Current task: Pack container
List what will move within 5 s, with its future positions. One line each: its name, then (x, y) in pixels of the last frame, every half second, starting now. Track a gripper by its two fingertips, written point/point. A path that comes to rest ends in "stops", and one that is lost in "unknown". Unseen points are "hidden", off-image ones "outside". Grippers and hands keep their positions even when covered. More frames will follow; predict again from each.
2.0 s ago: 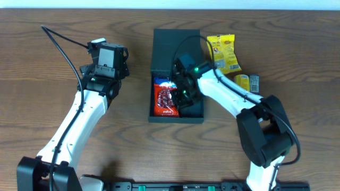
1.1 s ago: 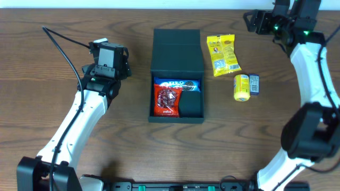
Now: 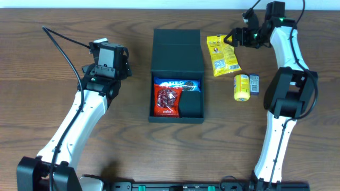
yellow snack bag: (223, 55) (223, 55) (227, 44) (231, 33) (242, 25) (239, 39) (191, 77) (171, 96) (167, 98) (166, 96) (164, 95)
robot's right gripper: (225, 40)/(239, 41) (222, 45)/(234, 46) (224, 46)/(224, 46) (231, 27)/(231, 27) (241, 11)/(241, 11) (246, 24)/(246, 24) (182, 73)/(182, 73) (171, 89)/(171, 89) stops

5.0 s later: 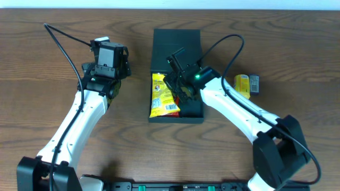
yellow candy bottle: (242, 88) (242, 88) (242, 88) (242, 88) (242, 88) (242, 88) (242, 88) (242, 87) (241, 85) (231, 85) (231, 85)
robot's right gripper: (170, 86)/(170, 86) (160, 72)/(177, 91) (178, 70)/(179, 70) (172, 88)/(172, 88) (164, 85)/(164, 85) (213, 63)/(222, 65) (231, 87)/(246, 89) (237, 86)/(251, 89) (234, 82)/(246, 85) (228, 66)/(238, 68) (220, 82)/(239, 86)

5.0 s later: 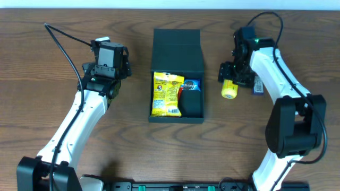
yellow candy bottle: (231, 85) (230, 86) (224, 83) (209, 78) (192, 93) (193, 102) stops
robot's right gripper: (220, 82)/(239, 86) (219, 87)/(236, 91) (222, 87)/(234, 90) (205, 72)/(218, 73) (182, 98)/(195, 98) (179, 102)/(198, 103) (199, 74)/(222, 74) (251, 76)/(273, 80) (248, 81)/(268, 83) (244, 87)/(263, 88) (248, 88)/(257, 89)

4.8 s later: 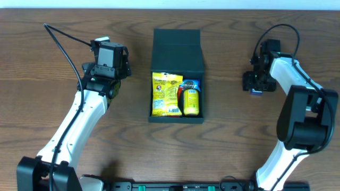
small blue box with barcode: (257, 85) (253, 86) (225, 77) (209, 84) (197, 97) (195, 100) (196, 102) (196, 103) (197, 103) stops
robot's right gripper: (245, 88)/(260, 89) (247, 90)/(255, 90) (225, 70)/(234, 69) (203, 93)/(212, 91) (195, 101)/(204, 99) (197, 104)/(206, 104) (190, 104)/(214, 102) (197, 103)/(209, 101) (194, 99)/(205, 98) (195, 102)/(208, 100) (197, 104)/(210, 101)

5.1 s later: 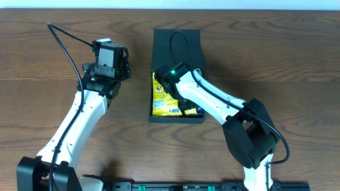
robot's left gripper: (92, 67)/(119, 63) (92, 67)/(119, 63) (92, 67)/(119, 63) (92, 67)/(119, 63) (92, 67)/(119, 63) (92, 67)/(119, 63) (92, 68)/(119, 64) (89, 72)/(114, 69) (81, 79)/(103, 73) (90, 84)/(105, 80) (89, 87)/(103, 84)
robot's right gripper: (197, 104)/(211, 102) (196, 104)/(212, 100) (190, 95)/(208, 91) (201, 95)/(201, 95) (196, 100)/(196, 100) (199, 108)/(199, 108) (199, 66)/(199, 66) (197, 46)/(221, 45) (203, 37)/(226, 33) stops

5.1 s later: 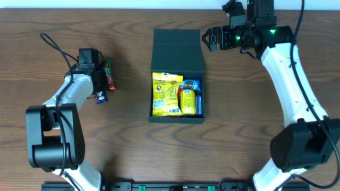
blue Dairy Milk chocolate bar: (100, 85) (100, 85) (100, 85) (100, 85) (110, 81) (133, 70) (172, 80) (191, 86) (197, 95) (198, 97) (199, 98)
robot's left gripper: (88, 87)/(101, 84) (93, 86)/(102, 84) (95, 86)/(102, 85) (96, 86)/(100, 85) (95, 80)/(98, 79) (124, 62)/(127, 62) (175, 78)/(178, 78) (191, 86)/(193, 86) (197, 90)/(200, 90) (189, 85)/(213, 85) (116, 55)/(142, 51)
robot's right gripper: (203, 38)/(226, 34) (203, 38)/(226, 34) (203, 38)/(226, 34) (203, 38)/(226, 34) (215, 34)/(238, 32) (243, 30)/(266, 33) (247, 39)/(268, 45) (254, 40)/(276, 48) stops

